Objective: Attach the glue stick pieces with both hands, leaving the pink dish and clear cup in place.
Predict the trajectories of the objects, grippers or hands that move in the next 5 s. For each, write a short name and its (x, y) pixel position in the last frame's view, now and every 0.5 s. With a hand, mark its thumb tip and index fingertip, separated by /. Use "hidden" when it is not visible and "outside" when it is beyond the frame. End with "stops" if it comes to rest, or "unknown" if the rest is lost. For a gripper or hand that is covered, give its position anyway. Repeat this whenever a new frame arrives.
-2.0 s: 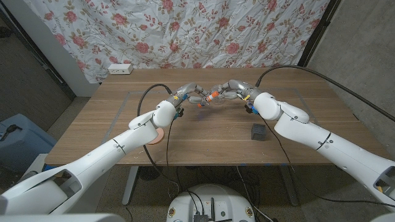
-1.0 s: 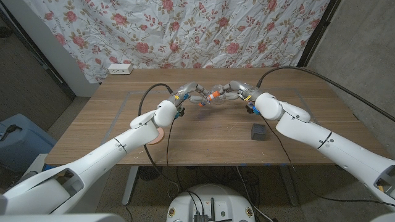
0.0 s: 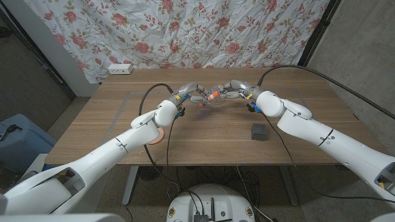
right robot hand: (220, 97)/(220, 91) (220, 97)/(220, 90) (220, 97)/(219, 90) (220, 95)/(220, 88) (219, 93)/(220, 87) (218, 91)/(221, 85) (219, 89)/(224, 84) (221, 89)/(227, 85) (222, 90)/(227, 86) (221, 90)/(225, 87) (220, 91)/(222, 87)

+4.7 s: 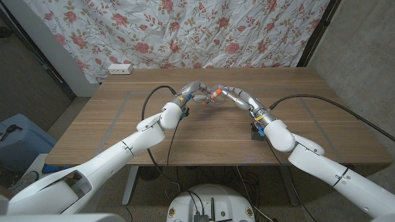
robot's right hand: (223, 88) (220, 89) (218, 89) (216, 89) (216, 90) (216, 91) (216, 91) (215, 91) stops

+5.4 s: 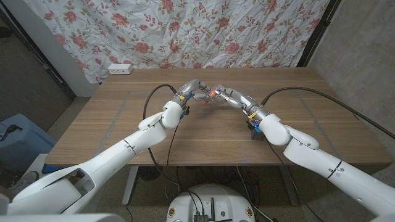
glue stick with orange cap: (210, 96) (210, 96) (209, 96) (209, 96) (209, 97) (209, 97) (208, 97) (206, 96) (203, 96) (199, 98) (195, 101)
left robot hand: (209, 97)/(211, 91) (209, 97)/(211, 91) (209, 97)/(210, 92) (208, 98)/(210, 92) (208, 98)/(209, 92) (207, 98)/(209, 92) (206, 99)/(208, 93) (204, 98)/(206, 92) (201, 98)/(203, 92) (197, 100)/(199, 93) (194, 104)/(196, 97)
right robot hand: (214, 91)/(217, 88) (214, 91)/(216, 88) (214, 91)/(216, 88) (215, 90)/(217, 88) (216, 90)/(218, 88) (217, 89)/(219, 88) (220, 86)/(221, 87) (225, 82)/(228, 83) (230, 77)/(231, 80) (235, 74)/(234, 77) (239, 72)/(238, 75)

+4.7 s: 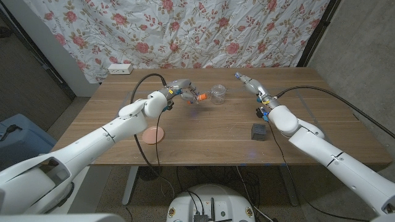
glue stick with orange cap: (197, 99) (194, 103) (192, 107) (190, 110) (189, 110) stops
left robot hand: (195, 101)/(197, 94) (193, 106)/(195, 98) (191, 111)/(193, 103) (189, 113)/(192, 106) (189, 114)/(191, 107) (189, 114)/(190, 107) (188, 115)/(189, 107) (188, 115)/(188, 106) (188, 112)/(186, 103) (189, 105)/(187, 97) (189, 98)/(186, 90)
right robot hand: (236, 73)/(236, 76) (241, 71)/(239, 75) (245, 69)/(242, 74) (249, 68)/(244, 74) (252, 68)/(245, 74) (253, 68)/(247, 74) (254, 69)/(248, 74) (254, 69)/(248, 75) (254, 68)/(249, 75) (257, 69)/(251, 75) (261, 69)/(254, 75)

